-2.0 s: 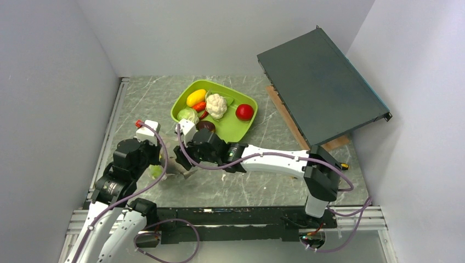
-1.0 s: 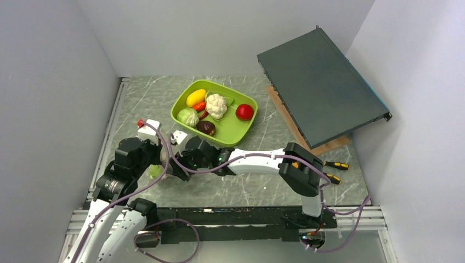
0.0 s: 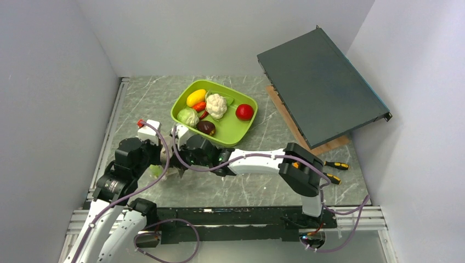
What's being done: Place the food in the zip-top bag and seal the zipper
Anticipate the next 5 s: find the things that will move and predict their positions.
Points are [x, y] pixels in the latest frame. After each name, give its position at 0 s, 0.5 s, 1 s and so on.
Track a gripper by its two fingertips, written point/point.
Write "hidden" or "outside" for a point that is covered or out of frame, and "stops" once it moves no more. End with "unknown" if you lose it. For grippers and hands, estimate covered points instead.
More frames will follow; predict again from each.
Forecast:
pale green leafy stalk vegetable: [158, 166] [161, 164] [161, 165] [162, 164] [163, 162] [164, 163] [167, 159] [165, 161] stops
robot's right gripper: [170, 160]/[171, 160] [161, 157]/[161, 157] [153, 160]/[157, 158] [160, 164]/[168, 157] [166, 163]/[170, 160] [162, 158]/[162, 158] [162, 146]/[162, 146] [161, 165]/[161, 165] [159, 170]/[163, 167] [163, 161]/[170, 157] [186, 146]/[193, 141]

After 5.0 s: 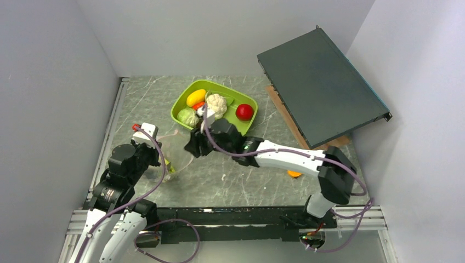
dark purple fruit: [206, 128] [206, 128] [206, 128] [206, 128] [199, 135] [188, 145] [176, 153] [168, 153] [160, 154] [157, 152] [158, 150]
robot's right gripper: [185, 147]/[193, 142] [206, 126]/[223, 120] [204, 123]/[220, 118] [201, 129]/[215, 125] [211, 127]/[222, 123] [204, 130]/[215, 126] [177, 157]/[186, 146] [161, 157]/[171, 147] [154, 160]/[164, 150] [153, 163]/[167, 150] [167, 159]/[180, 147]

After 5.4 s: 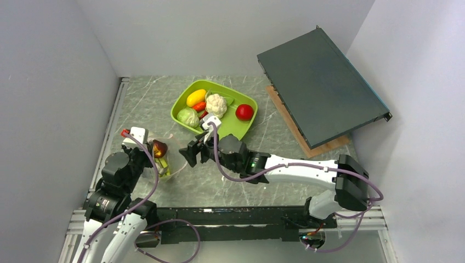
clear zip-top bag: [161, 158] [160, 158] [159, 158] [158, 158] [158, 158] [158, 158] [158, 158] [158, 158] [158, 158] [166, 164] [182, 170]
pale green leafy stalk vegetable: [163, 166] [160, 166] [159, 167] [158, 167] [158, 167] [158, 167] [158, 167] [158, 167] [158, 167] [168, 176] [190, 180]
dark purple fruit: [158, 149] [155, 148] [155, 148] [155, 147] [155, 147] [155, 147] [155, 147] [155, 147] [155, 147] [165, 155] [182, 161]
red tomato: [245, 112] [245, 112] [245, 112] [245, 112] [245, 112] hidden hidden hidden [191, 134] [178, 144] [185, 136]
robot's left gripper: [152, 142]/[152, 142] [148, 142]/[148, 142] [146, 142]/[146, 142] [147, 142]/[147, 142] [147, 142]/[147, 142] [147, 142]/[147, 142] [147, 142]/[147, 142] [147, 142]/[147, 142] [148, 142]/[148, 142] [155, 138]/[155, 138] [164, 145]/[164, 145]
robot's right gripper: [180, 149]/[195, 136] [194, 123]/[213, 116] [183, 115]/[201, 110] [183, 119]/[201, 115] [207, 106]/[225, 103] [233, 108]/[250, 103] [236, 116]/[250, 110] [231, 107]/[248, 102] [196, 134]/[208, 123] [172, 158]/[181, 141] [180, 147]/[190, 128]

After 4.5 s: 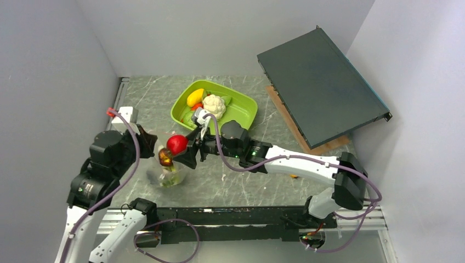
clear zip-top bag: [166, 164] [183, 171] [176, 170] [176, 167] [170, 162] [150, 154] [154, 160] [155, 161] stops
pale green leafy stalk vegetable: [169, 177] [192, 181] [180, 186] [183, 182] [174, 180] [150, 170] [152, 176] [155, 176] stops
dark purple fruit: [166, 156] [183, 162] [178, 166] hidden [166, 158] [141, 148] hidden hidden hidden hidden hidden
red tomato: [177, 145] [185, 135] [182, 155] [183, 166] [175, 160] [146, 148] [147, 155] [150, 155] stops
green cabbage: [193, 120] [193, 120] [193, 120] [193, 120] [193, 120] [193, 120] [194, 120] [196, 120] [197, 121] hidden [236, 123]
white cauliflower: [214, 106] [214, 106] [214, 106] [214, 106] [214, 106] [214, 106] [214, 106] [215, 106] [217, 105] [224, 105] [224, 106]
robot's left gripper: [156, 136]/[156, 136] [164, 145]/[164, 145] [167, 144]/[167, 144] [169, 141]/[169, 141] [158, 138]/[158, 138] [131, 130]/[131, 130] [146, 147]/[146, 147] [144, 146]/[144, 146] stops
robot's right gripper: [173, 157]/[182, 140] [180, 148]/[190, 130] [177, 168]/[188, 148] [172, 160]/[189, 138] [183, 154]/[202, 132] [198, 129]/[219, 115] [198, 111]/[217, 103] [179, 107]/[197, 98] [189, 120]/[205, 111] [226, 120]/[244, 111] [195, 97]/[214, 92]

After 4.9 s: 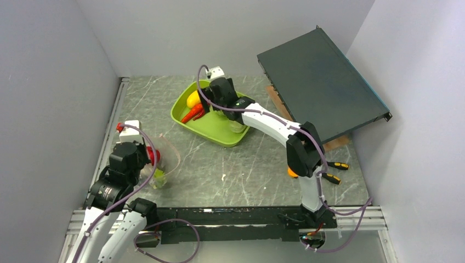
red chili pepper: [202, 113] [202, 113] [201, 112] [200, 111] [200, 107] [203, 100] [206, 93] [195, 131] [179, 154] [166, 153] [163, 154]
robot's left gripper: [142, 145]/[142, 145] [144, 145]/[144, 145] [146, 144]/[146, 144] [147, 144]/[147, 144] [147, 144]/[147, 144] [146, 144]/[146, 144] [148, 145]/[148, 145] [150, 145]/[150, 145] [152, 144]/[152, 144] stops
robot's right gripper: [206, 104]/[225, 96] [192, 106]/[207, 106] [197, 104]/[206, 105] [199, 107]/[208, 109] [199, 107]/[207, 109] [205, 108]/[207, 109] [209, 97]/[212, 97] [200, 119]/[202, 118] [187, 164]/[188, 162] [170, 155]/[172, 154] [167, 155]/[170, 155]

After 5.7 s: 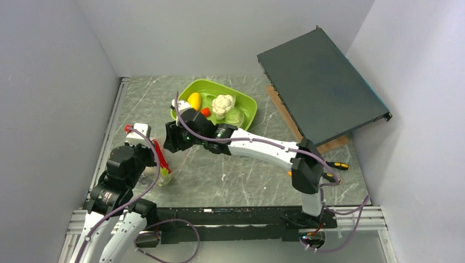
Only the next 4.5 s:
orange carrot: [198, 116] [198, 116] [198, 116] [198, 116] [197, 115] [197, 113] [196, 113] [181, 133] [170, 142] [164, 145]
robot's right gripper: [165, 145]/[174, 141] [183, 123]/[196, 118] [196, 107]/[213, 105] [197, 114]/[210, 117] [199, 108]/[210, 113] [201, 108]/[208, 110] [202, 93]/[210, 93] [174, 133]/[181, 127] [170, 137]/[179, 133] [162, 146]/[170, 141]

